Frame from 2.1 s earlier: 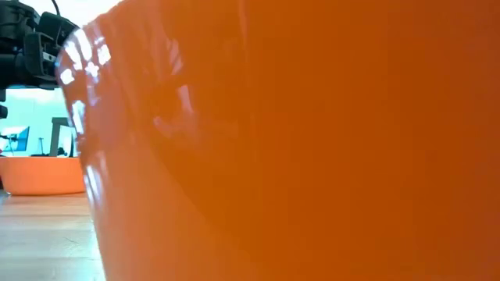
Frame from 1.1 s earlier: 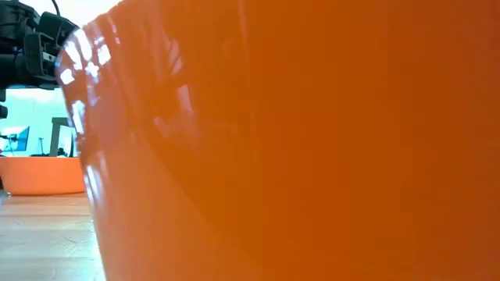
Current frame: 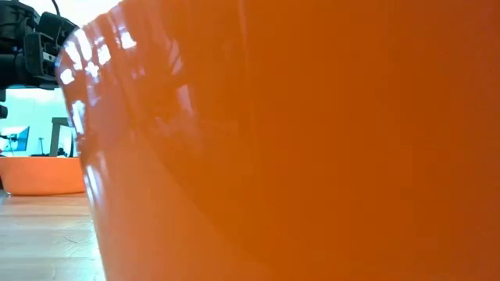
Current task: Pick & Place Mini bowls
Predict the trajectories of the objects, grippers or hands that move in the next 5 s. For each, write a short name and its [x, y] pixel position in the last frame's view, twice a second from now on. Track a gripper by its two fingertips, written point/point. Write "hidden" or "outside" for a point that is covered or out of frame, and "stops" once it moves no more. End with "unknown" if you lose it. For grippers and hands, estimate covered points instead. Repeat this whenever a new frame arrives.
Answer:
black robot gripper: [100, 78]/[109, 62] [100, 78]/[109, 62] [100, 78]/[109, 62] [100, 78]/[109, 62] [102, 74]/[113, 60] [104, 70]/[117, 57] [105, 66]/[121, 55] [102, 70]/[124, 59] [99, 73]/[126, 62] [95, 76]/[129, 66] [84, 91]/[127, 86]

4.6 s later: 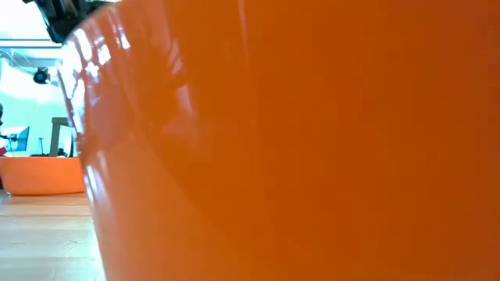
small orange bowl: [45, 176] [45, 176] [45, 176] [50, 175] [55, 175] [59, 175] hidden hidden hidden hidden hidden
black robot gripper: [92, 80]/[129, 70] [82, 94]/[127, 90] [77, 116]/[125, 113] [81, 132]/[117, 131] [85, 149]/[109, 148] [89, 166]/[102, 165] [110, 159]/[123, 159] [132, 152]/[144, 152] [150, 144]/[161, 144] [163, 133]/[174, 133] [175, 129]/[187, 129]

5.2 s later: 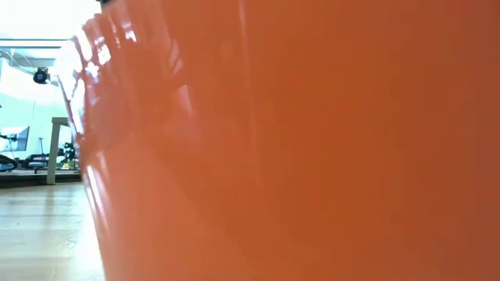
black robot gripper: [180, 129]/[191, 129] [186, 141]/[198, 141] [191, 153]/[203, 153] [189, 157]/[205, 157] [183, 157]/[212, 157] [176, 156]/[218, 156] [174, 143]/[217, 143] [172, 130]/[215, 130] [162, 123]/[205, 123] [150, 117]/[193, 117] [131, 118]/[174, 118]

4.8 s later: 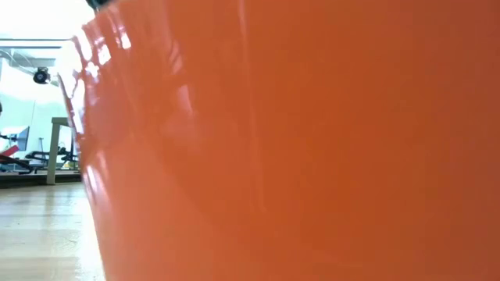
black robot gripper: [137, 117]/[180, 117] [121, 121]/[164, 121] [113, 133]/[156, 133] [115, 146]/[154, 146] [117, 160]/[152, 160] [124, 162]/[148, 162] [130, 164]/[145, 164] [136, 155]/[148, 155] [149, 140]/[162, 140] [161, 139]/[174, 139] [172, 142]/[185, 142]

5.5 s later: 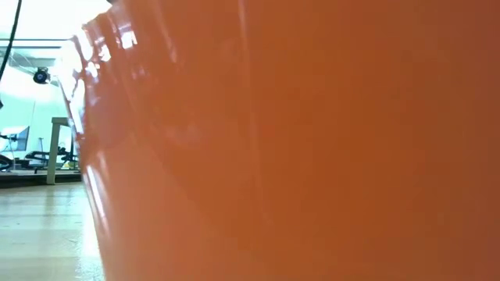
black robot gripper: [184, 144]/[196, 144] [187, 152]/[200, 152] [186, 155]/[201, 155] [180, 154]/[208, 154] [177, 153]/[213, 153] [173, 151]/[216, 151] [173, 146]/[216, 146] [173, 134]/[216, 134] [172, 121]/[215, 121] [172, 118]/[215, 118] [172, 123]/[215, 123]

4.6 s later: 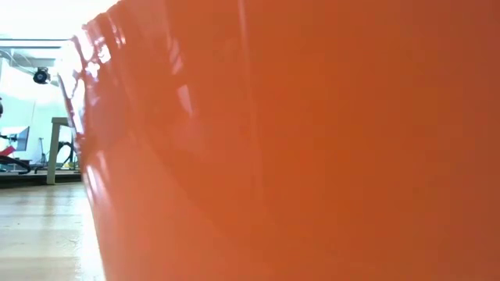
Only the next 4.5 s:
black robot gripper: [172, 117]/[215, 117] [172, 125]/[215, 125] [170, 136]/[213, 136] [167, 145]/[210, 145] [166, 151]/[209, 151] [166, 154]/[207, 154] [166, 156]/[204, 156] [170, 158]/[197, 158] [175, 160]/[191, 160] [178, 160]/[191, 160]

